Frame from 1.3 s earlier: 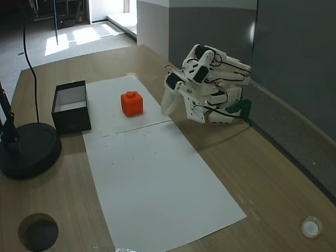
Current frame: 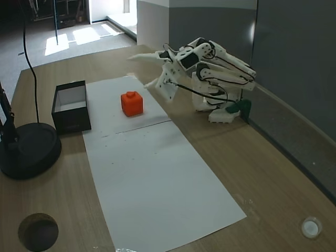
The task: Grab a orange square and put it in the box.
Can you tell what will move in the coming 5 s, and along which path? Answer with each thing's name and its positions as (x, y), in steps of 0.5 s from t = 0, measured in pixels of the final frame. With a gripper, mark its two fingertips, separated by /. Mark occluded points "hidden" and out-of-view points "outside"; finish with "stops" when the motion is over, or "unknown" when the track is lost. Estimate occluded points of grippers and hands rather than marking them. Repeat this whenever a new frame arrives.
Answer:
orange cube: (132, 104) (132, 104) (132, 104) (132, 104) (138, 104) (139, 103) (99, 68) (80, 81) (74, 100) (74, 111) (72, 112)
white robot gripper: (128, 58)/(144, 87) (122, 54)/(151, 82) (113, 67)/(151, 90) (110, 84)/(148, 102) (125, 102)/(148, 106) (129, 106)/(146, 107) (88, 67)/(106, 72) (69, 79)/(87, 87) (55, 83)/(80, 96) (68, 77)/(84, 84) (101, 53)/(106, 55)

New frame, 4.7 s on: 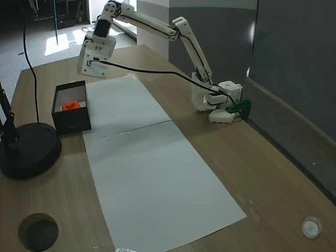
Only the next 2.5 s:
white robot gripper: (79, 74)/(86, 75) (117, 45)/(122, 47) (155, 45)/(157, 49) (157, 68)/(160, 71) (159, 92)/(162, 94) (160, 110)/(164, 112)

